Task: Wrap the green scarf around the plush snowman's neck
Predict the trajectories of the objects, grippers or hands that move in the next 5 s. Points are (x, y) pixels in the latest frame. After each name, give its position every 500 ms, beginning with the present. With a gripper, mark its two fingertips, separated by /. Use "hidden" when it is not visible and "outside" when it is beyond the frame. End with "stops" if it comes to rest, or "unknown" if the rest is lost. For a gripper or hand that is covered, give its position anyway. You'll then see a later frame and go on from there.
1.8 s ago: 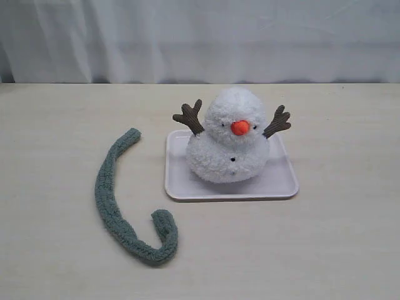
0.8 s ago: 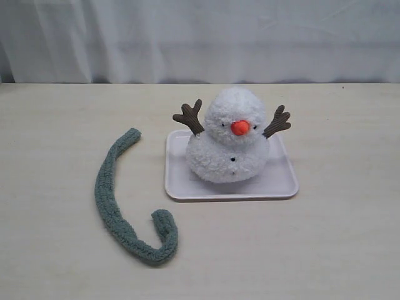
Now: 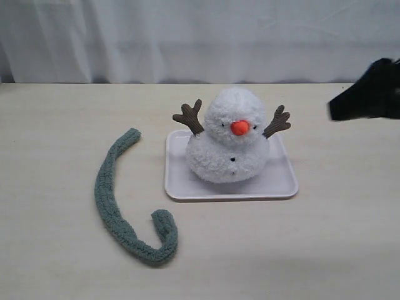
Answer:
green scarf: (127, 208) (127, 208) (127, 208) (129, 207) (131, 205) (133, 204) (182, 157) (231, 111) (223, 108) (217, 111) (217, 112)
robot's right gripper: (336, 107)/(370, 107) (180, 218)/(206, 183) (141, 271)/(161, 227) (139, 279)/(157, 239) (137, 274)/(152, 242) (144, 249)/(146, 246) (137, 138)/(139, 134) (243, 55)/(244, 51) (226, 42)/(227, 38) (269, 57)/(272, 54) (256, 55)/(259, 53)

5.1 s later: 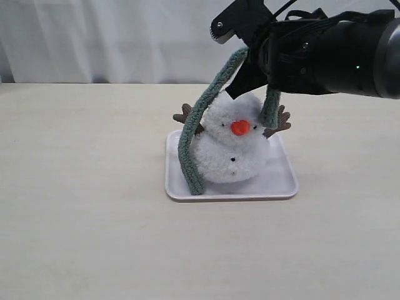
green scarf: (217, 112) (236, 119) (235, 129) (236, 138) (228, 138) (230, 137) stops
robot's right gripper: (264, 57)/(266, 55) (285, 85)/(288, 83) (278, 121)/(280, 120) (267, 140)/(269, 139) (261, 154)/(272, 148) (269, 162)/(286, 152) (268, 105)/(287, 96) (243, 72)/(262, 65) (247, 89)/(258, 77) (236, 85)/(247, 73) (237, 93)/(246, 80)

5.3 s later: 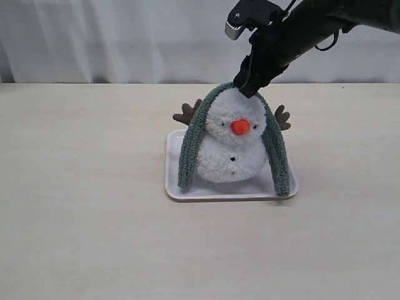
green scarf: (233, 137) (234, 145) (234, 146) (234, 144) (234, 144) (234, 144) (234, 144) (234, 147) (234, 151) stops
robot's right gripper: (235, 86)/(244, 72) (233, 106)/(241, 92) (235, 96)/(244, 83) (284, 98)/(299, 92) (215, 150)/(229, 142) (177, 98)/(200, 94) (188, 108)/(209, 105) (179, 115)/(199, 112) (182, 128)/(201, 124) (170, 115)/(191, 109) (169, 188)/(194, 181)

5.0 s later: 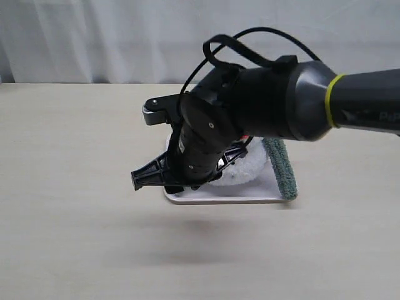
green scarf: (234, 150) (234, 150) (234, 150) (236, 148) (237, 146) (241, 146) (245, 146) (248, 146) (250, 147) (249, 149) (248, 150)
robot's right gripper: (169, 188)/(194, 181) (152, 204)/(187, 197) (154, 191)/(188, 186) (151, 188)/(179, 185) (170, 186)/(172, 186) (192, 195)/(194, 195) (229, 203)/(232, 202) (259, 198)/(261, 196) (272, 205)/(278, 197) (277, 202)/(298, 182) (274, 188)/(311, 177)

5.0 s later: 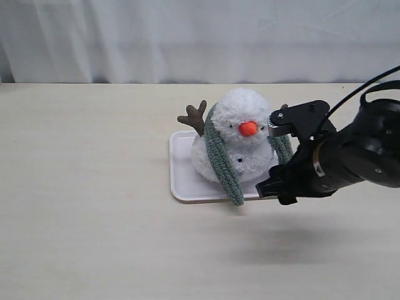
green scarf: (248, 150) (248, 150) (247, 151) (245, 152) (244, 152) (241, 155) (236, 155) stops
robot's right gripper: (274, 188)/(311, 177) (274, 165)/(307, 157) (261, 176)/(287, 166) (284, 177)/(286, 176) (267, 172)/(270, 171) (264, 190)/(266, 190) (242, 184)/(244, 185) (238, 192)/(241, 193) (222, 194)/(254, 199) (213, 197)/(245, 197) (224, 202)/(241, 201)

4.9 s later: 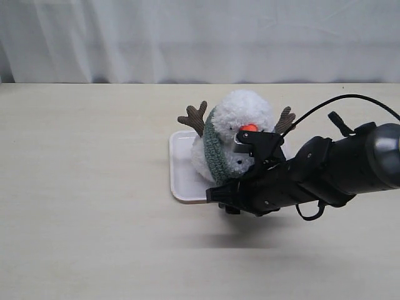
green scarf: (236, 154) (234, 155) (233, 156) (235, 157) (237, 158) (237, 161) (238, 162) (239, 164) (239, 161) (240, 157) (241, 156)
robot's right gripper: (219, 203)/(245, 202) (231, 202)/(234, 202) (226, 202)/(228, 201) (231, 209)/(234, 208) (234, 211)/(236, 210) (236, 219)/(238, 217) (237, 221)/(238, 220) (239, 223)/(241, 222) (233, 225)/(247, 214) (236, 270)/(257, 250) outside/(275, 295)

